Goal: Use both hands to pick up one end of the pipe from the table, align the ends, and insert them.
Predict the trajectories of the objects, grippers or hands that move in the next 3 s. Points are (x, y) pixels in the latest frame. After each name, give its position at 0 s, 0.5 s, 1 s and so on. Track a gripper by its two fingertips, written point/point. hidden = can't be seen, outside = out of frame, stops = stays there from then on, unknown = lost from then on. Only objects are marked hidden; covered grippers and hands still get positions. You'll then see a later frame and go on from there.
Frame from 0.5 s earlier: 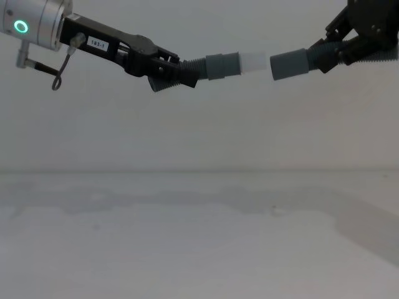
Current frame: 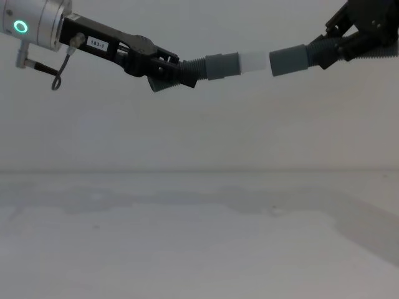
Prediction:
gray corrugated pipe with socket: (333, 52) (332, 50) (330, 47) (328, 45) (326, 44) stops
right gripper: (319, 64)/(310, 48) (317, 61)/(309, 45) (315, 59)/(306, 42) (313, 57)/(304, 41) (311, 56)/(302, 39) stops

